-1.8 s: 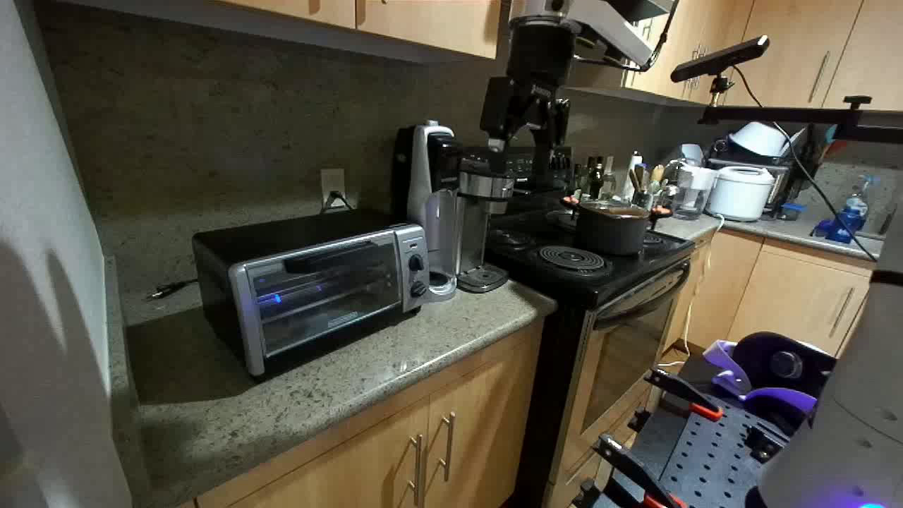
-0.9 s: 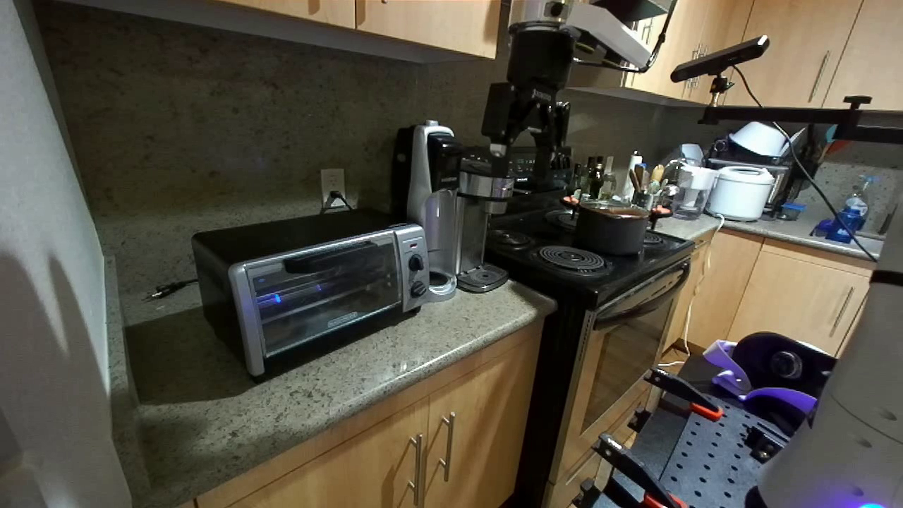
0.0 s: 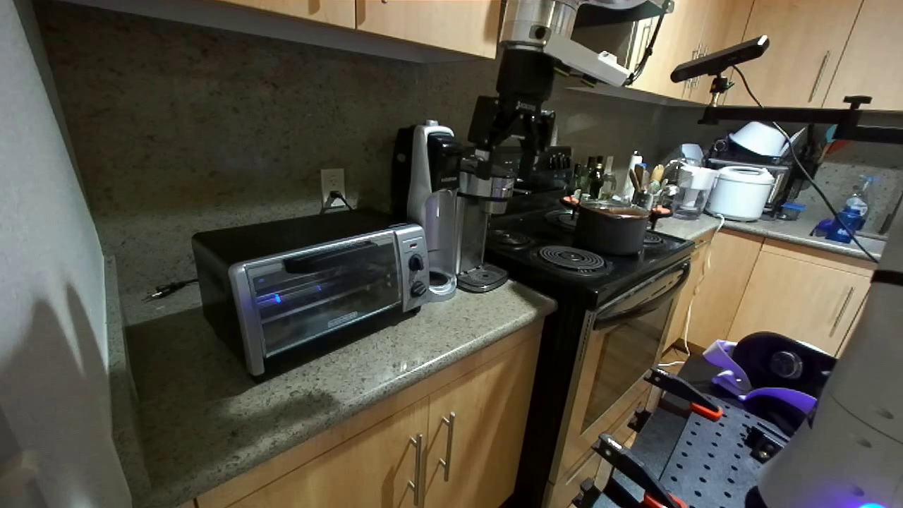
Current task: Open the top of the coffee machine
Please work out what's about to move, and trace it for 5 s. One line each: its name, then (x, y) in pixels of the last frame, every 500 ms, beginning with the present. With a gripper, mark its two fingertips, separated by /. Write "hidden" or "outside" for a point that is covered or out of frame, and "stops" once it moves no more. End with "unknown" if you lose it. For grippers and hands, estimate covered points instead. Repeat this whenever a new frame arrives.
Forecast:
gripper: (520, 179)/(483, 178) (525, 156)/(488, 150) (543, 146)/(507, 138) (544, 147)/(507, 138) (541, 149)/(503, 140) (541, 155)/(502, 143) (545, 161)/(508, 146) (552, 165)/(519, 148) (542, 165)/(510, 146) (538, 176)/(507, 158) (525, 169)/(496, 149)

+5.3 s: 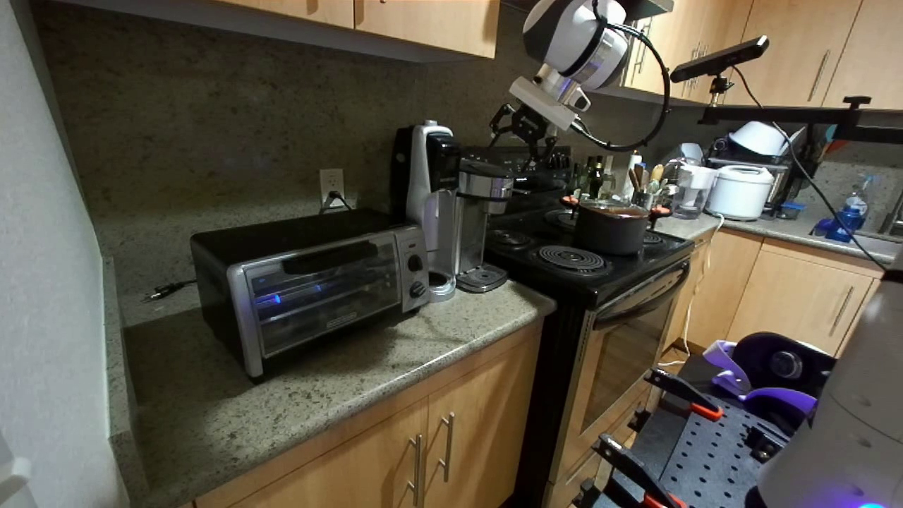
gripper: (522, 171)/(492, 149) (522, 171)/(492, 150) (523, 171)/(498, 147) (530, 178)/(507, 155) (527, 174)/(507, 153) (532, 175)/(509, 151) (530, 182)/(508, 160) (525, 182)/(507, 164) (525, 182)/(507, 164) (520, 179)/(509, 168) (516, 176)/(514, 173)

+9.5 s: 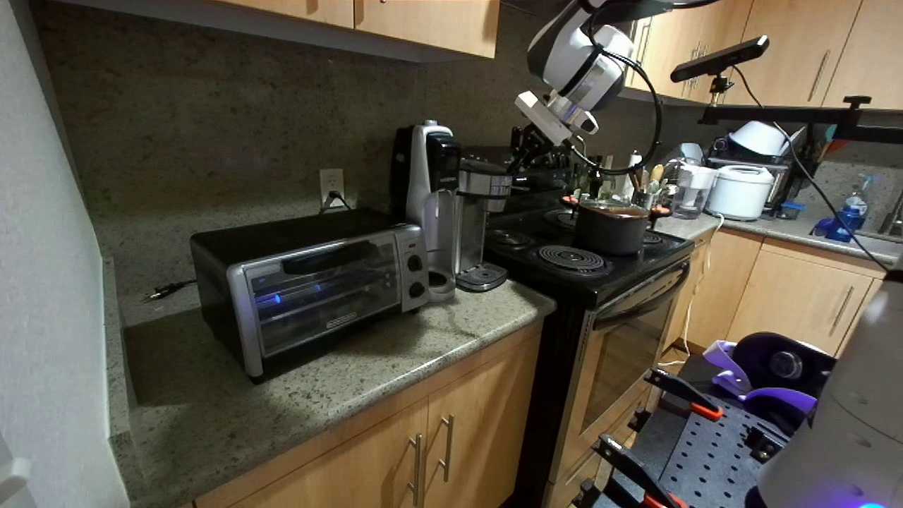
gripper: (514, 175)/(511, 172) (514, 174)/(511, 172) (514, 174)/(511, 171) (513, 167)/(512, 166) (510, 155)/(510, 154) (514, 156)/(507, 148) (527, 169)/(507, 147) (525, 173)/(502, 147) (523, 178)/(501, 151) (522, 185)/(503, 160) (514, 181)/(506, 171)

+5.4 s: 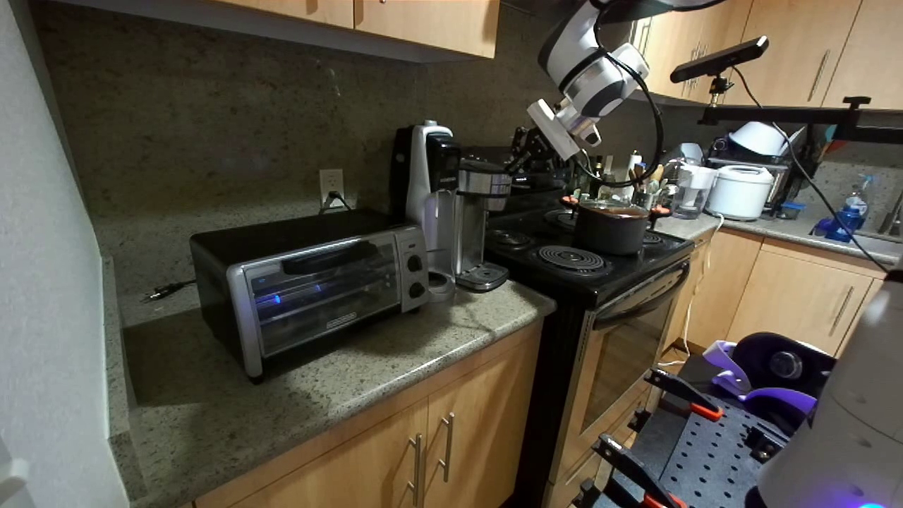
gripper: (513, 175)/(509, 171) (512, 172)/(509, 168) (513, 162)/(510, 159) (514, 152)/(512, 150) (514, 148)/(512, 146) (514, 144)/(512, 142) (515, 138)/(513, 136) (513, 132)/(509, 127) (521, 133)/(502, 114) (535, 121)/(507, 97) (545, 127)/(515, 104)

